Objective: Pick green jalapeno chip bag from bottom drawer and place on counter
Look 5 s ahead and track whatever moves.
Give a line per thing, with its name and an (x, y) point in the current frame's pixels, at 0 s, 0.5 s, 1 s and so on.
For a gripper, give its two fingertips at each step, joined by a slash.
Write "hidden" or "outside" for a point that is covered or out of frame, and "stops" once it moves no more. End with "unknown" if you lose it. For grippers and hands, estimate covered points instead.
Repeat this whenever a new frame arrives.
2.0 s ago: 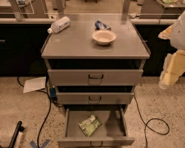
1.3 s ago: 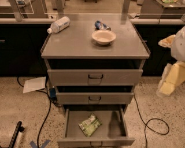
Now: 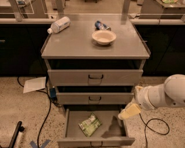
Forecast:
robot gripper with yellow fingers: (119, 117)/(136, 88) (114, 122)/(131, 95) (110, 126)/(127, 102) (107, 127)/(126, 104) (105, 127)/(124, 106) (104, 128)/(122, 111) (103, 132)/(121, 119) (101, 133)/(118, 122) (99, 133)/(116, 124) (99, 133)/(115, 125) (96, 131)/(111, 125)

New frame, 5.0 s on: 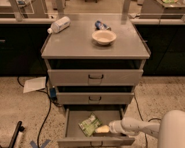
green jalapeno chip bag: (90, 125) (90, 125) (90, 125) (90, 125) (90, 125) (90, 125) (89, 125) (87, 126) (82, 127) stops
robot gripper with yellow fingers: (96, 131)/(111, 125) (93, 128)/(107, 123) (90, 127)/(102, 121) (90, 126)/(102, 121) (90, 127)/(101, 122) (88, 127)/(99, 121) (86, 127)/(97, 121) (85, 126)/(94, 121) (87, 125)/(90, 123) (89, 124)/(90, 123) (90, 124)/(90, 123)

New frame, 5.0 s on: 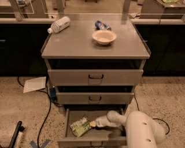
green jalapeno chip bag: (81, 127) (82, 125) (86, 121) (91, 120) (96, 119) (99, 117) (99, 115) (97, 114) (98, 110) (97, 109) (98, 104)
robot gripper with yellow fingers: (90, 124)/(90, 123) (90, 123)/(91, 122) (93, 121)/(94, 119) (97, 120)/(98, 118) (102, 119)/(102, 117) (104, 118)/(105, 116) (104, 117)/(104, 115) (105, 114)/(105, 112) (106, 110)/(106, 108) (107, 108)/(107, 105) (109, 101)/(110, 98)

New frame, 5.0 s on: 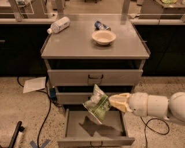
green jalapeno chip bag: (98, 104) (100, 91) (99, 80) (96, 77) (97, 70) (89, 55) (82, 41) (71, 31) (67, 31) (68, 34) (69, 36)
robot gripper with yellow fingers: (109, 101)/(110, 98) (112, 85)/(113, 82) (112, 69)/(113, 66) (109, 65)/(110, 62) (106, 55)/(107, 52) (98, 38)/(99, 36) (89, 24)/(89, 21) (77, 14)/(78, 11) (72, 14)/(73, 12) (72, 17)/(73, 15) (71, 21)/(72, 18)

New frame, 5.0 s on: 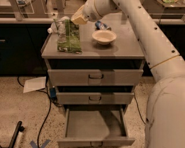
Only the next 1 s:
robot gripper with yellow fingers: (71, 21)/(72, 18) (74, 24)/(75, 21) (74, 24)/(75, 22)

